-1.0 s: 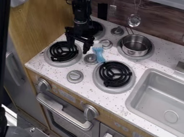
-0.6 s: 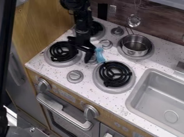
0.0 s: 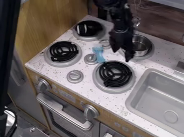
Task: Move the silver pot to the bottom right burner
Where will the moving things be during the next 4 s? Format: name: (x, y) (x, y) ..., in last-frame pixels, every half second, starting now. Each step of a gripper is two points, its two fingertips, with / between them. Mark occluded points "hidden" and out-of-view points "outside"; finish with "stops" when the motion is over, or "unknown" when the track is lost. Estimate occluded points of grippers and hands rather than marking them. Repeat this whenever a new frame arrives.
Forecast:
silver pot: (136, 45) (136, 45) (135, 46) (135, 47) (128, 49) (122, 48) (112, 52) (113, 58) (115, 65)
black robot gripper: (114, 52)/(127, 61) (127, 45)/(140, 53) (131, 50)/(140, 60) (132, 56)/(138, 66) (132, 58)/(136, 64) (127, 56)/(131, 61) (117, 60)/(122, 65) (117, 66)/(124, 73) (117, 73)/(127, 81)

